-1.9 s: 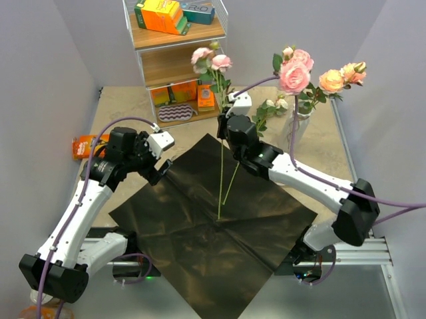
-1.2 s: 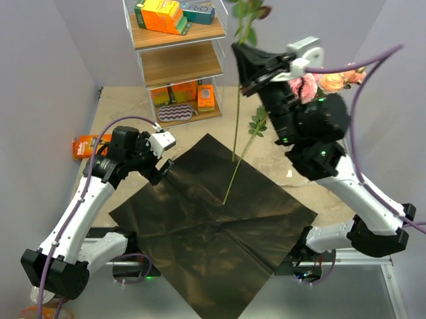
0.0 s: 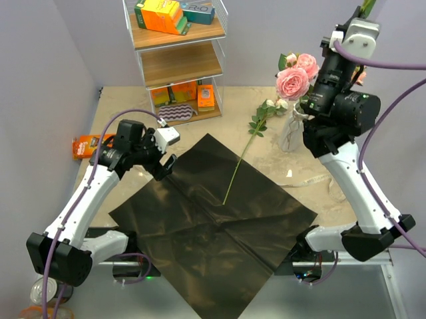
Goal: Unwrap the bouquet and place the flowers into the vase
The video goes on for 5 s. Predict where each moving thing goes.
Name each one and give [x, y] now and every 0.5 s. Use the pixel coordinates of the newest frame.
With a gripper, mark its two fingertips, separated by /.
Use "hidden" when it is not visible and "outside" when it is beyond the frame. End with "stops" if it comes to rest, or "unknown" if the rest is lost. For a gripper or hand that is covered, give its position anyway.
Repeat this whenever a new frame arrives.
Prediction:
pink rose stem with smaller blooms: [356, 28] [346, 27] [338, 28] [328, 33] [336, 31] [339, 31] [333, 35] [323, 51] [334, 59] [345, 63] [347, 63]
pink rose stem with large blooms: [295, 92] [294, 92] [291, 90] [287, 88] [287, 85] [287, 84] [285, 85] [282, 85] [284, 79] [284, 80] [289, 86]
robot's right gripper: [363, 5]/[364, 5] outside [344, 3]/[344, 3] [329, 23]/[329, 23] [333, 20]/[333, 20] [353, 11]/[354, 11] [334, 23]/[335, 23] [315, 37]/[332, 41] [291, 64]/[317, 69] [325, 52]/[348, 58] [254, 90]/[277, 87]

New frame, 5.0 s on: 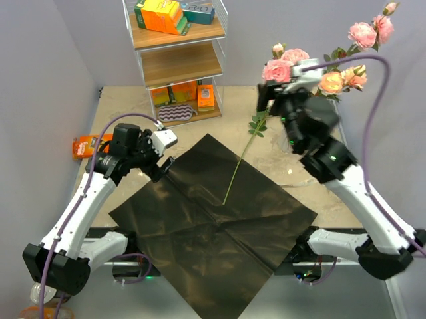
white rose stem: [254, 138] [254, 138] [254, 138] [251, 137] [246, 135] [243, 141] [243, 142] [235, 154] [228, 153] [234, 107] [308, 49]
robot's right gripper: [259, 84]/[283, 82] [234, 146]/[253, 145] [234, 147]/[249, 150] [241, 140]/[255, 144] [244, 139]/[244, 139] [239, 144]/[244, 146] [238, 139]/[244, 141] [238, 144]/[238, 144] [230, 148]/[230, 148] [216, 126]/[216, 126] [307, 36]/[308, 36]

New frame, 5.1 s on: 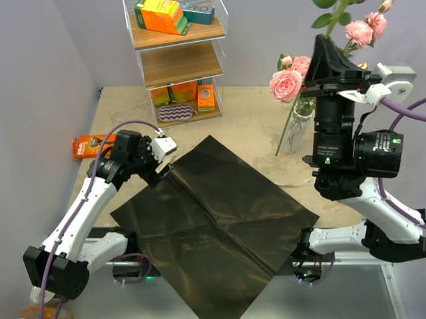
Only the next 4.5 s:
white rose stem: [326, 43] [363, 23] [360, 20] [345, 27] [337, 35] [336, 48] [327, 63] [323, 66] [317, 65] [311, 63]
pink rose stem with large blooms: [293, 94] [293, 94] [293, 94] [289, 91] [285, 90] [284, 91] [282, 95] [284, 103] [284, 97] [284, 88]
robot's left gripper: [151, 159]/[165, 177] [153, 158]/[166, 176] [154, 156]/[168, 174] [157, 153]/[170, 170] [157, 149]/[170, 167] [157, 149]/[170, 166] [157, 147]/[170, 164] [158, 143]/[172, 161] [158, 141]/[173, 158] [153, 140]/[170, 158]
robot's right gripper: [321, 32]/[322, 32] [370, 11]/[371, 11] [368, 1]/[368, 1] [351, 12]/[351, 12] [339, 26]/[340, 26] [332, 33]/[339, 35] [316, 39]/[344, 47] [296, 70]/[330, 77] [312, 46]/[353, 48] [231, 119]/[257, 104]

